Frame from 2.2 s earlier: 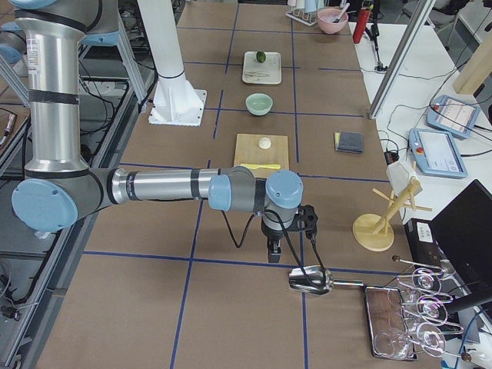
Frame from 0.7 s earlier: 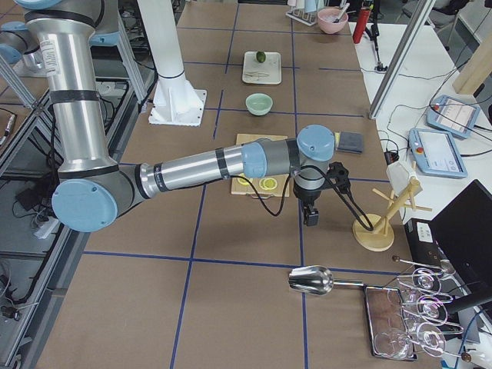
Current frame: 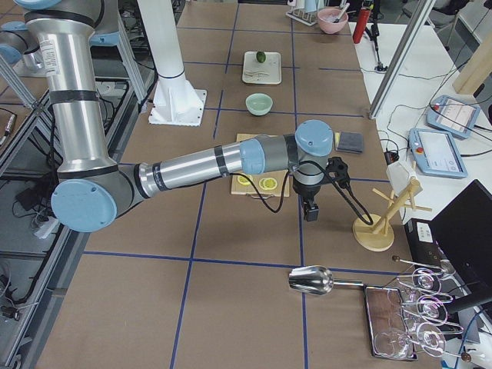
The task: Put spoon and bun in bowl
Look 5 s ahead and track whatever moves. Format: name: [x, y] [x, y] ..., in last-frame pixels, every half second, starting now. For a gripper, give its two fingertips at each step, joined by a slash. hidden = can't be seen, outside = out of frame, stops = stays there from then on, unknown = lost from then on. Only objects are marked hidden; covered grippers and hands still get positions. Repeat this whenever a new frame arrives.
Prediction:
white spoon: [257, 74] [257, 74] [257, 74] [257, 74] [257, 74] [257, 74] [257, 74] [257, 75] [257, 80] [257, 86] [257, 92]
robot's left gripper: [297, 1]/[290, 6] [283, 35]/[278, 41] [267, 61]/[265, 69] [263, 71]/[262, 77] [263, 72]/[262, 77] [262, 72]/[262, 77] [262, 73]/[262, 77] [262, 74]/[262, 76] [263, 73]/[263, 75] [265, 81]/[267, 83] [263, 93]/[264, 95]

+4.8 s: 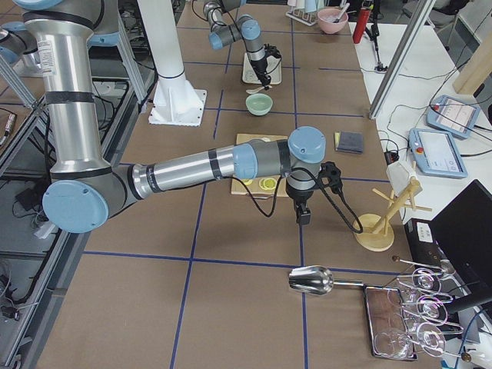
white spoon: [258, 90] [255, 96] [258, 97] [260, 99] [262, 100] [262, 100] [262, 100] hidden hidden hidden hidden
robot's left gripper: [264, 89]/[265, 91] [261, 95]/[263, 97] [264, 95]/[265, 97] [264, 94]/[268, 97] [267, 78]/[270, 87] [290, 41]/[285, 51] outside/[297, 7] outside outside stops
robot's right gripper: [293, 196]/[300, 221] [293, 196]/[300, 221] [293, 196]/[300, 221] [293, 195]/[300, 221] [294, 192]/[301, 218] [294, 184]/[303, 208] [291, 170]/[301, 193] [280, 146]/[288, 166] [272, 134]/[277, 151] [270, 127]/[274, 141] [265, 130]/[268, 143]

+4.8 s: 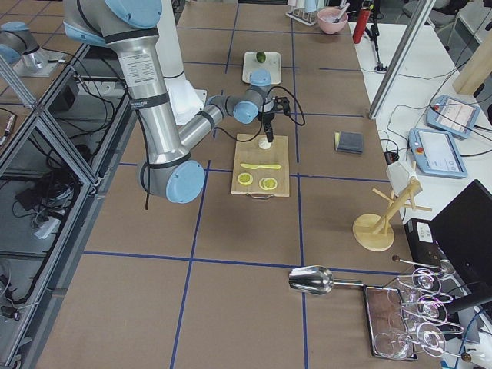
white round bun: [264, 143] [264, 143] [264, 138] [263, 125] [261, 112] [259, 103] [257, 103] [257, 105] stops
robot's right gripper: [268, 129]/[271, 142] [263, 135]/[266, 147] [263, 140]/[265, 149] [264, 141]/[265, 143] [264, 113]/[264, 115] [260, 100]/[260, 101] [257, 101]/[257, 105] [257, 95]/[258, 106] [265, 89]/[267, 101] [291, 113]/[298, 126] [304, 172]/[315, 190]

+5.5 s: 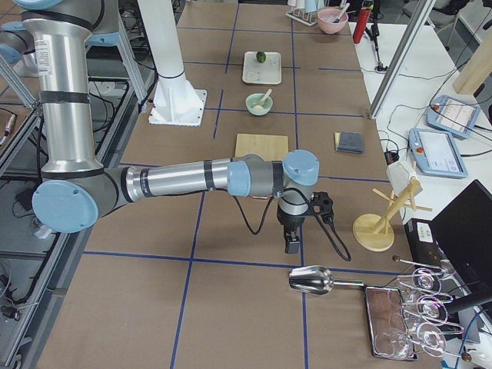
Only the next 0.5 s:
robot's right gripper: [285, 224]/[290, 249] [274, 236]/[275, 263]

